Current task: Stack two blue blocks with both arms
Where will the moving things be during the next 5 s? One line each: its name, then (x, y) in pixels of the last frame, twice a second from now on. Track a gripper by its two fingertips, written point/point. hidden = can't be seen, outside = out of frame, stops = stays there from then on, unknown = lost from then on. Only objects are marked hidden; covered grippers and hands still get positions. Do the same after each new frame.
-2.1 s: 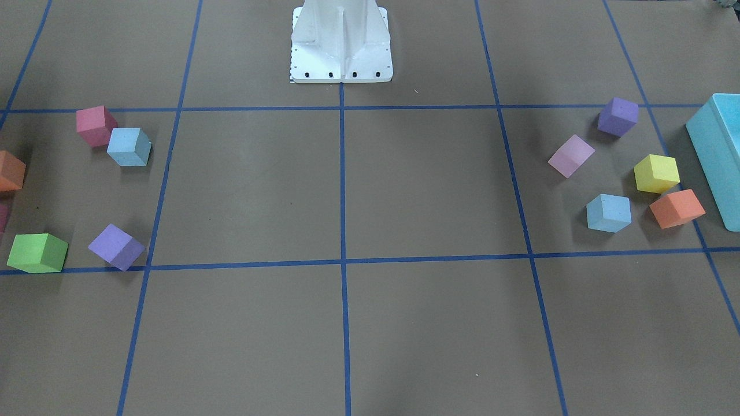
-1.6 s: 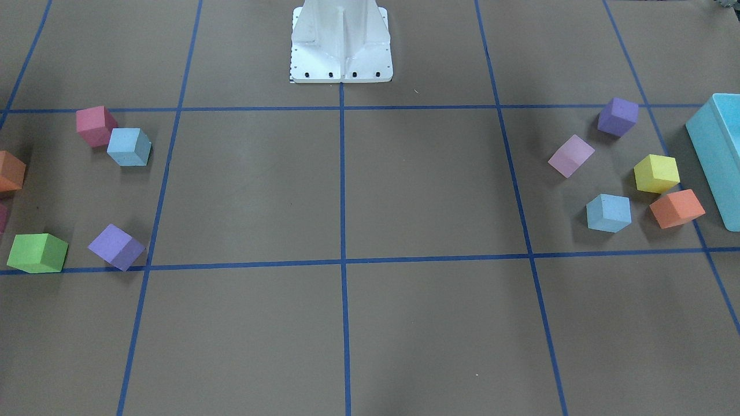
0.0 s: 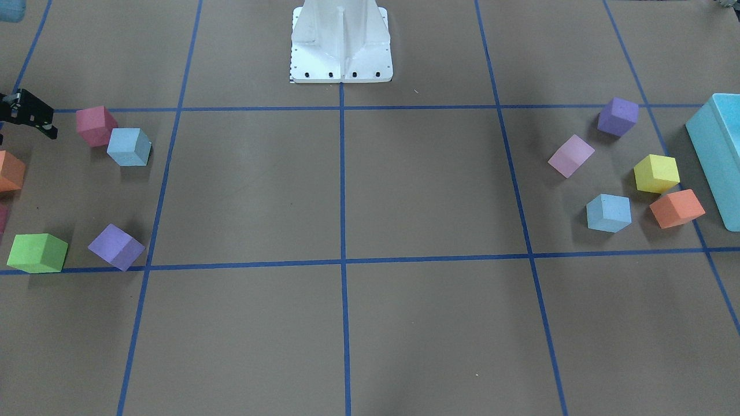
robot's right gripper: (55, 135)/(4, 141) (95, 133)/(49, 136) (124, 135)/(81, 138) (131, 140)/(89, 145) (137, 142)/(96, 147) (141, 145)/(100, 149) (144, 146)/(104, 148) (145, 150)/(106, 151) (147, 152)/(108, 153) (148, 151)/(113, 152) (146, 153)/(123, 154)

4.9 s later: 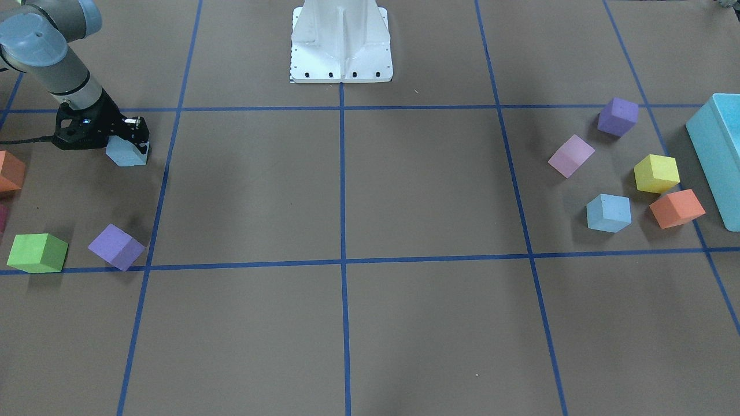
light blue block: (128, 148) (185, 152) (241, 157) (290, 170) (331, 194) (341, 203) (342, 207) stops
robot's left gripper: outside outside outside outside outside outside outside outside outside outside (736, 195)/(690, 187)
robot's right gripper: (145, 153)/(122, 154) (163, 161)/(139, 161) (248, 160)/(222, 160) (318, 168)/(292, 169) (354, 198)/(329, 198) (353, 214)/(328, 213) (352, 219)/(328, 218) (354, 217)/(329, 216) (364, 213)/(325, 214) (336, 228)/(293, 231) (181, 253)/(131, 260)

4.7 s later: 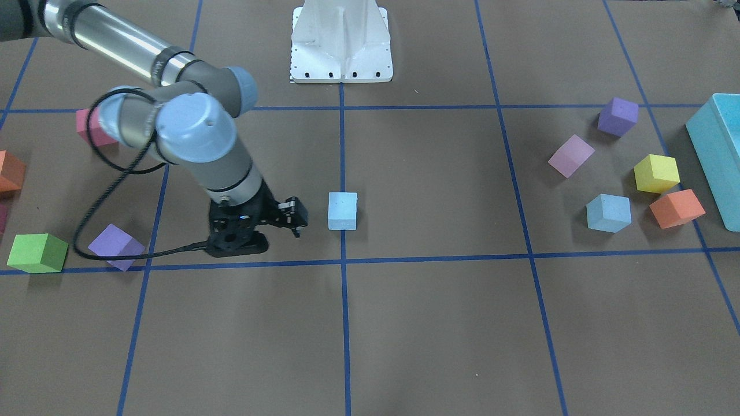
light blue block: (608, 213) (608, 213) (608, 213) (608, 213) (608, 213) (607, 212) (605, 212) (605, 211) (605, 211) (603, 211) (580, 214)
robot's left gripper: outside (704, 201)/(658, 193) (655, 220)/(614, 212) (651, 218)/(613, 213) (645, 216)/(606, 212) (628, 215)/(590, 210) (619, 213)/(581, 207) (620, 213)/(582, 207) (616, 214)/(584, 209) (612, 214)/(586, 211) (598, 218)/(572, 214)
robot's right gripper: (298, 236)/(252, 240) (121, 257)/(69, 266) outside outside outside outside outside outside stops

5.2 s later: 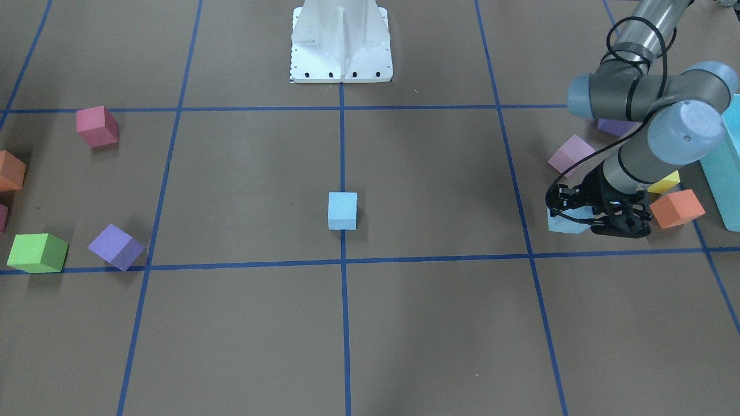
light blue block: (570, 215) (492, 203) (414, 190) (375, 189) (350, 192) (338, 194) stops
robot's left gripper: (581, 217)/(554, 213) (509, 198)/(479, 197) (428, 187)/(399, 185) (379, 183)/(350, 182) (356, 192)/(327, 191) (352, 196)/(324, 194) (360, 197)/(331, 196) stops

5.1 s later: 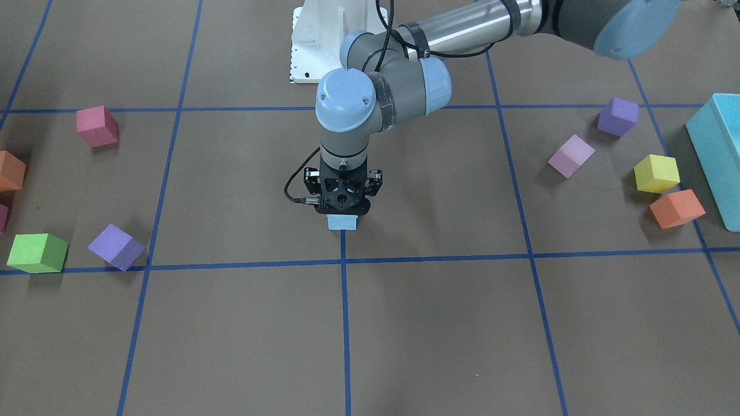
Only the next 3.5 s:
robot's left gripper: (358, 201)/(329, 199) (358, 201)/(329, 200) (363, 200)/(320, 197) (452, 220)/(402, 212) (687, 213)/(634, 196) outside/(720, 176) outside outside

